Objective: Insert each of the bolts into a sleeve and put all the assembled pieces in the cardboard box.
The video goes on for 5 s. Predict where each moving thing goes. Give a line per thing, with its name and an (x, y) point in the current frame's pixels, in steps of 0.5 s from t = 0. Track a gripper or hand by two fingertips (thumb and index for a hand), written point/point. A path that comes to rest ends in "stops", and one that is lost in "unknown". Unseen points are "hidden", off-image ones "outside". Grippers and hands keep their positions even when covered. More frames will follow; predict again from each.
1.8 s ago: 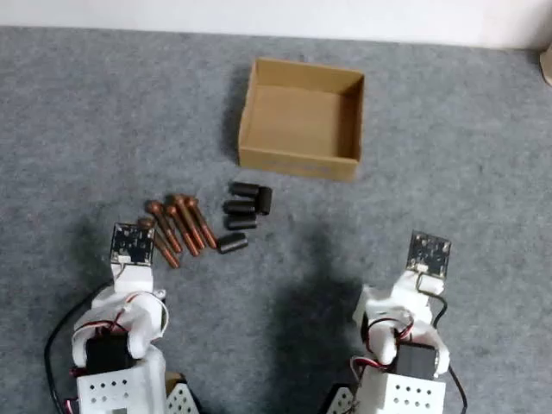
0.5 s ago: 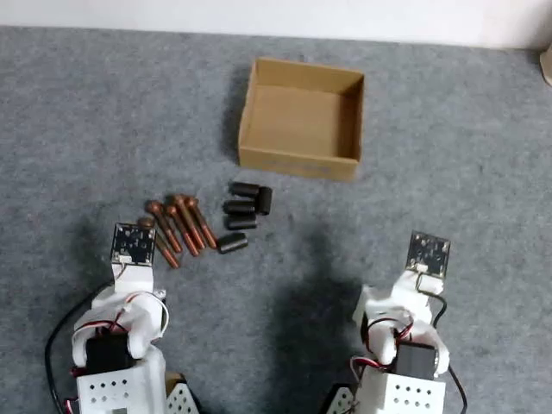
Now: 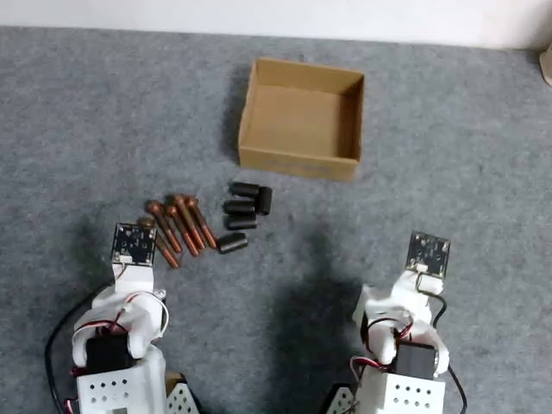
left gripper: (134, 298)/(141, 298) (124, 249)/(131, 249) (117, 212)/(124, 213) (123, 223)/(131, 222) (121, 230)/(129, 229) (114, 230)/(122, 229) stops
right gripper: (369, 302)/(376, 304) (359, 292)/(366, 293) (350, 281)/(358, 281) (346, 265)/(353, 265) (342, 264)/(350, 263) (313, 247)/(321, 245) (285, 219)/(296, 217) (263, 199)/(279, 198) (259, 198)/(279, 196) (257, 204)/(278, 202) (258, 204)/(277, 200)

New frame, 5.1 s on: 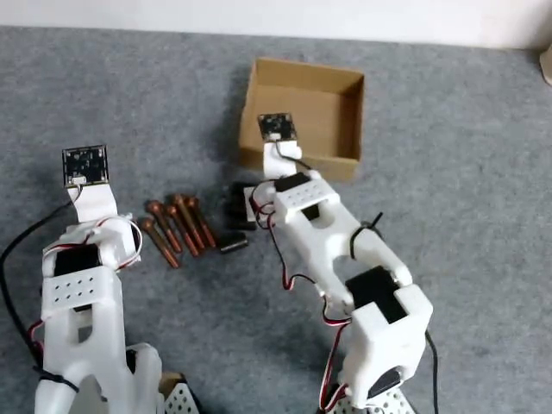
left gripper: (114, 230)/(122, 229) (114, 230)/(122, 229) (114, 230)/(122, 229) (118, 224)/(126, 223) (145, 222)/(154, 222) (157, 218)/(168, 215) (158, 212)/(173, 205) (173, 215)/(189, 208) (180, 219)/(196, 212) (183, 218)/(197, 213) (186, 215)/(196, 212)
right gripper: (258, 204)/(277, 200) (258, 202)/(272, 198) (263, 198)/(277, 195) (279, 204)/(292, 201) (298, 214)/(312, 211) (307, 224)/(322, 221) stops

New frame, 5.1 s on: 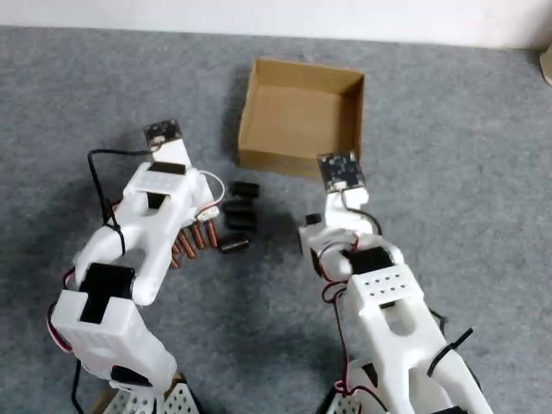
black cylindrical sleeve: (315, 225) (318, 222) (277, 233) (258, 237) (257, 238) (259, 239) (262, 239) (265, 238) (267, 237) (269, 236) (283, 230)
copper bolt: (193, 222) (178, 197) (199, 183) (231, 188) (231, 186) (247, 203) (254, 213) (258, 220) (264, 230) (269, 234) (283, 229)
left gripper: (186, 215)/(196, 212) (171, 193)/(182, 189) (193, 179)/(206, 174) (223, 182)/(237, 180) (223, 181)/(238, 178) (238, 197)/(253, 194) (247, 211)/(262, 206) (245, 215)/(268, 210) (235, 214)/(281, 211) (205, 200)/(226, 193) (175, 197)/(184, 192)
right gripper: (307, 228)/(323, 224) (308, 223)/(326, 220) (265, 234)/(283, 225) (245, 240)/(264, 226) (244, 241)/(263, 226) (247, 242)/(264, 226) (251, 242)/(268, 226) (254, 240)/(271, 224) (255, 238)/(273, 222) (257, 237)/(276, 222) (271, 231)/(291, 219)

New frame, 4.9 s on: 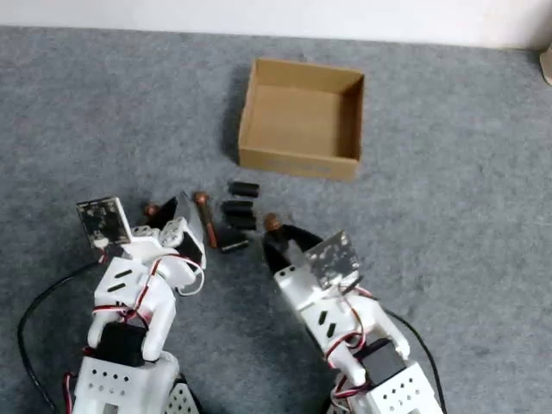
black cylindrical sleeve: (277, 238) (309, 198) (331, 115) hidden hidden hidden (342, 138) (339, 133) hidden hidden (338, 133)
copper bolt: (277, 236) (310, 199) (332, 122) (335, 126) (336, 130) (335, 131) (342, 141) (339, 140) hidden hidden (339, 141)
left gripper: (175, 197)/(184, 191) (177, 198)/(185, 194) (177, 198)/(185, 194) (155, 190)/(162, 191) (129, 169)/(135, 173) (108, 149)/(114, 155) (110, 176)/(117, 178) (129, 199)/(135, 199) (132, 213)/(139, 214) (129, 223)/(136, 223) (129, 224)/(137, 224)
right gripper: (265, 239)/(284, 226) (296, 200)/(317, 191) (323, 116)/(340, 113) (326, 121)/(342, 118) (327, 125)/(343, 122) (328, 125)/(347, 123) (337, 116)/(359, 113) (339, 82)/(361, 79) (281, 66)/(297, 60) (278, 218)/(293, 209) (260, 279)/(272, 264)
human hand: outside outside (426, 410)/(457, 388) (420, 411)/(448, 384) (413, 411)/(441, 382) (409, 408)/(443, 387) outside outside outside outside outside

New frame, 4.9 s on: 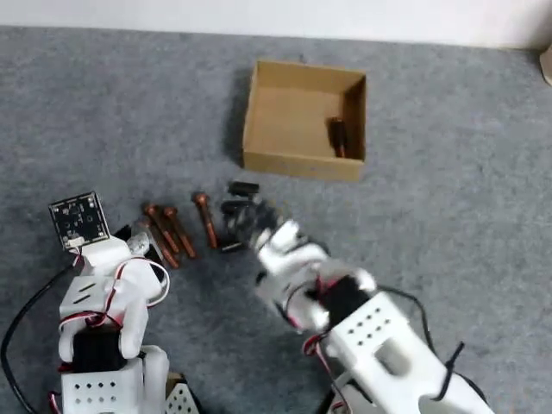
left gripper: (129, 223)/(136, 223) (131, 229)/(139, 228) (122, 230)/(130, 228) (114, 231)/(121, 229) (105, 232)/(113, 229) (105, 232)/(113, 229) (105, 232)/(113, 229) (134, 230)/(145, 228) (163, 227)/(176, 227) (190, 221)/(207, 218) (198, 217)/(214, 215)
right gripper: (263, 280)/(275, 267) (246, 273)/(261, 248) (238, 267)/(250, 243) (231, 262)/(240, 238) (229, 255)/(237, 235) (231, 253)/(239, 236) (235, 252)/(243, 237) (255, 260)/(265, 247) (274, 269)/(286, 256) (286, 279)/(300, 267) (285, 279)/(299, 267)

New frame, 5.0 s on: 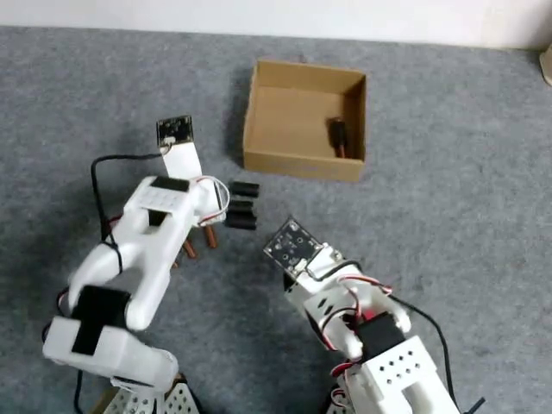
black cylindrical sleeve: hidden hidden hidden (284, 239) (276, 236) (273, 235) (278, 234) (284, 232) (286, 234) stops
copper bolt: (206, 219) (210, 220) (196, 229) (195, 202) (216, 186) (239, 191) (257, 207) (265, 216) (268, 219) (272, 222) (281, 228)
left gripper: (198, 217)/(214, 215) (204, 215)/(214, 213) (189, 222)/(200, 220) (189, 189)/(203, 187) (206, 177)/(222, 173) (228, 181)/(245, 177) (248, 199)/(263, 194) (257, 212)/(271, 205) (258, 215)/(272, 208) (259, 215)/(284, 212) (253, 209)/(294, 212)
right gripper: (285, 279)/(299, 267) (284, 279)/(298, 267) (282, 276)/(297, 264) (270, 238)/(288, 223) (262, 237)/(280, 220) (259, 236)/(277, 219) (263, 236)/(280, 218) (270, 236)/(286, 216) (272, 238)/(289, 219) stops

